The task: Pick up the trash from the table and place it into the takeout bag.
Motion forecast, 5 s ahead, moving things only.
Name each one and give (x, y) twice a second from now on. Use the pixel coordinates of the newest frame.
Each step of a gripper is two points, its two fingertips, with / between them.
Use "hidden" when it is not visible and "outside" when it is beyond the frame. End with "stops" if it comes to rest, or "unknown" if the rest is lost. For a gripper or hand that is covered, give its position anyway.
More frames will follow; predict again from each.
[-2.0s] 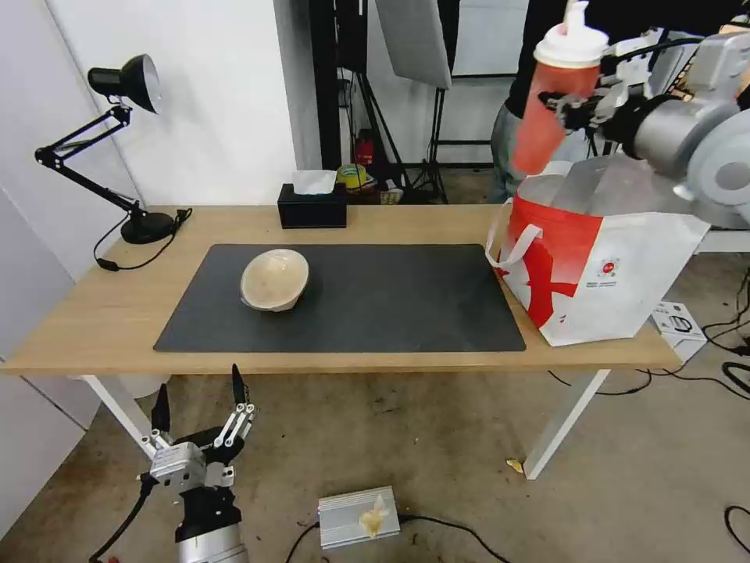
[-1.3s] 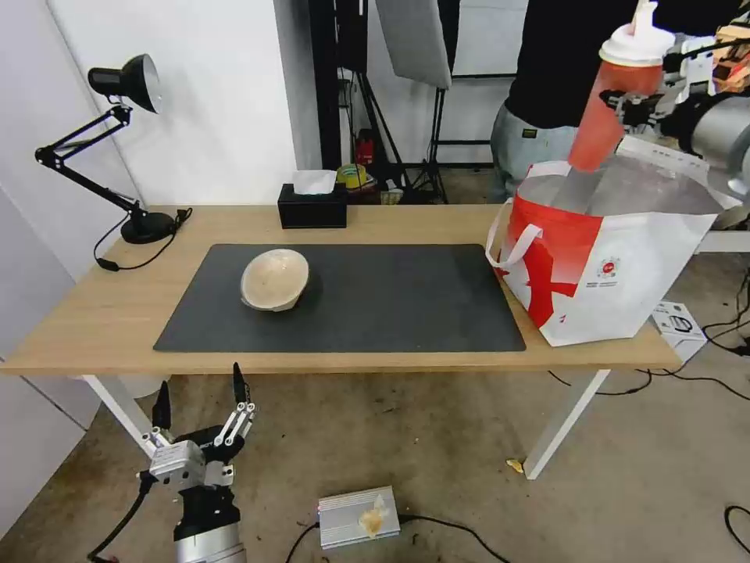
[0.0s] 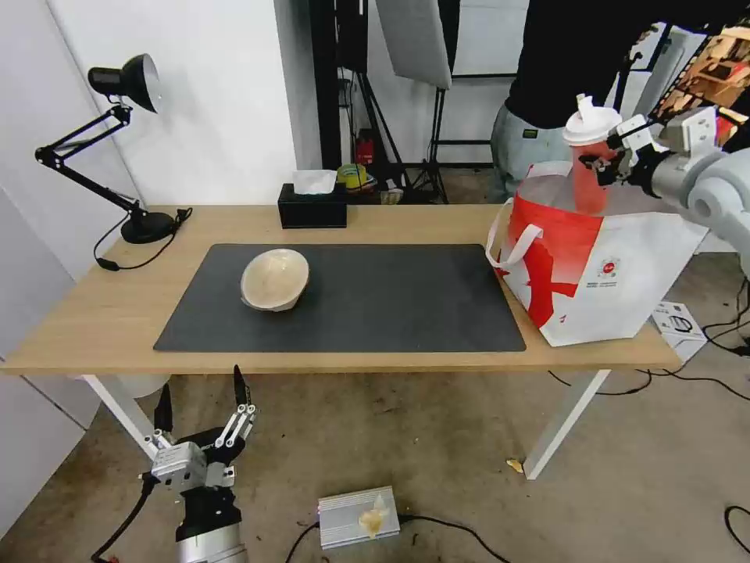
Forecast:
red drink cup with white lid: (592, 159) (596, 167) (600, 175) (599, 184) (595, 193) (592, 201) hidden hidden hidden hidden hidden
robot's right gripper: (585, 154)/(583, 155) (579, 142)/(577, 144) (586, 164)/(584, 165) (590, 187)/(589, 189) (591, 195)/(590, 197) (599, 180)/(585, 207) (610, 164)/(583, 211) (608, 163)/(581, 210) (629, 118)/(575, 156) (630, 120)/(559, 135) (604, 139)/(528, 139)

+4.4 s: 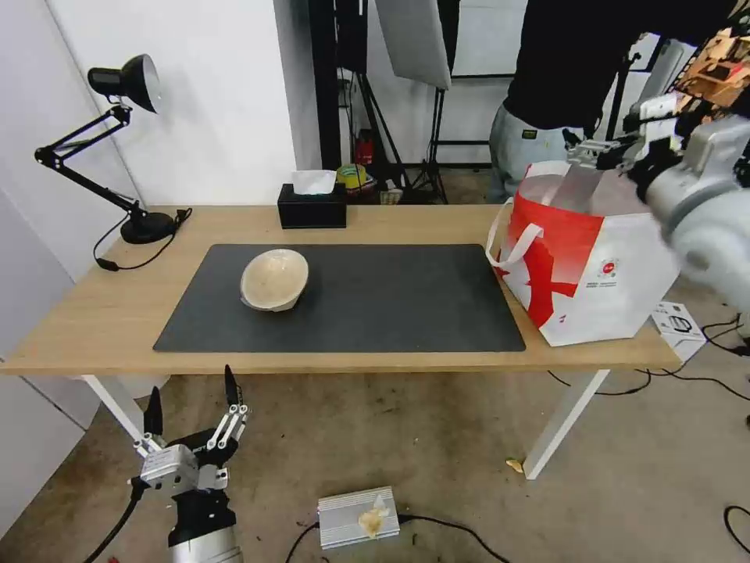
robot's left gripper: (155, 393)/(229, 369) (152, 393)/(226, 368) (139, 398)/(216, 370) (127, 404)/(206, 373) (122, 404)/(199, 371) (124, 384)/(197, 354) (126, 370)/(193, 340) (152, 350)/(206, 319) (183, 318)/(221, 280) (196, 314)/(230, 276) (201, 319)/(234, 281)
robot's right gripper: (632, 115)/(563, 132) (613, 133)/(537, 138) (574, 189)/(503, 187) (551, 273)/(482, 274) (541, 339)/(473, 343) (533, 353)/(466, 358) (528, 355)/(461, 363) stops

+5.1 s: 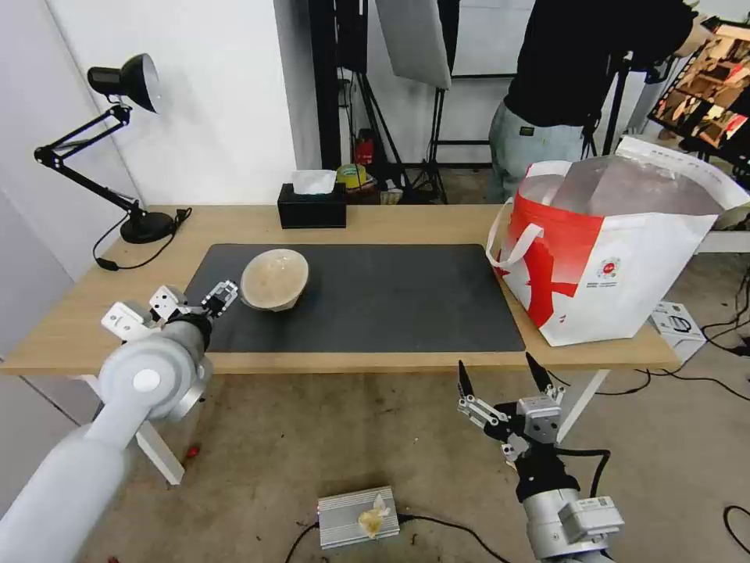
beige paper bowl: (274, 280) (274, 280) (274, 280) (274, 280) (274, 280) (275, 280) (279, 276) (288, 276) (289, 260) (311, 212) (393, 151)
robot's left gripper: (203, 319)/(236, 281) (225, 311)/(257, 275) (240, 307)/(272, 273) (248, 310)/(279, 276) (252, 313)/(282, 279) (260, 311)/(290, 278) (263, 300)/(284, 277) (266, 293)/(271, 288) (262, 284)/(262, 283) (282, 227)/(282, 226) (360, 167)/(361, 166)

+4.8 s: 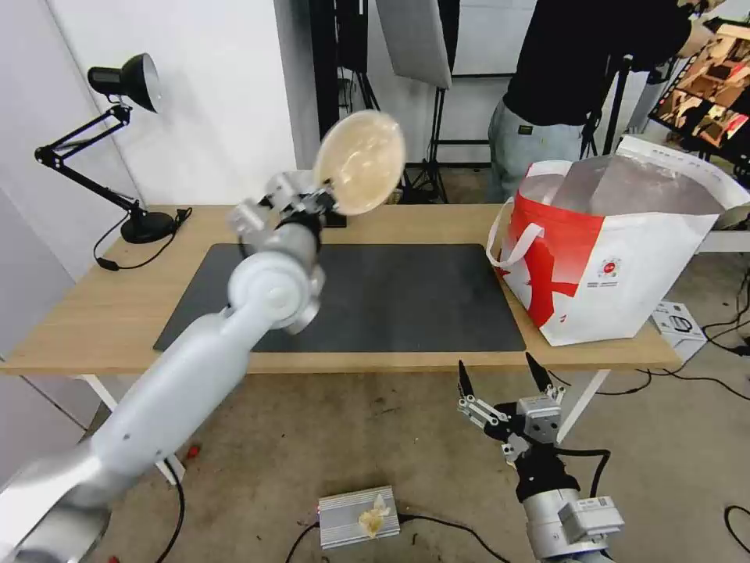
beige paper bowl: (360, 162) (443, 134) (509, 114) (537, 118) (552, 135) (566, 158) (573, 192) (562, 198) hidden hidden hidden
robot's left gripper: (332, 179)/(333, 178) (409, 148)/(410, 148) (474, 124)/(474, 124) (501, 134)/(502, 134) (511, 148)/(512, 148) (524, 161)/(525, 161) (535, 188)/(535, 188) (525, 192)/(526, 192) (518, 174)/(533, 182) (513, 151)/(553, 170) (475, 94)/(524, 112)

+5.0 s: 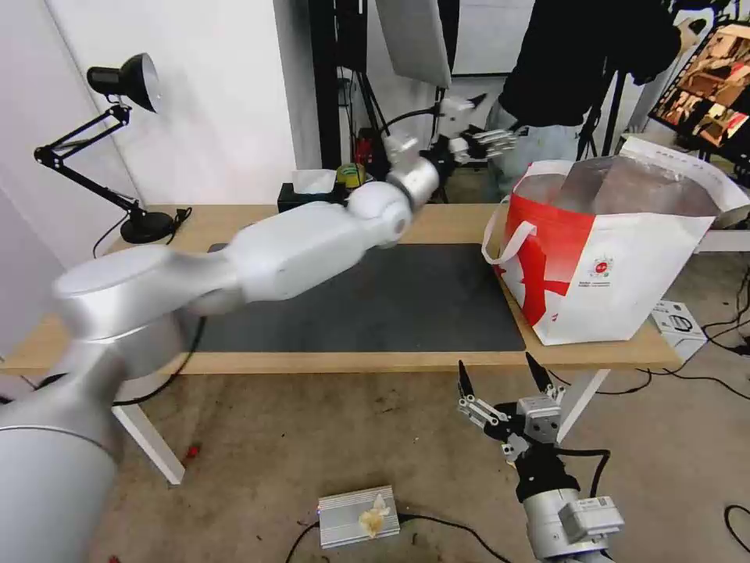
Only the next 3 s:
robot's left gripper: (475, 94)/(524, 112) (381, 100)/(433, 109) (273, 160)/(322, 164) (219, 242)/(272, 248) (206, 297)/(268, 298) (194, 357)/(264, 355) (181, 391)/(255, 385)

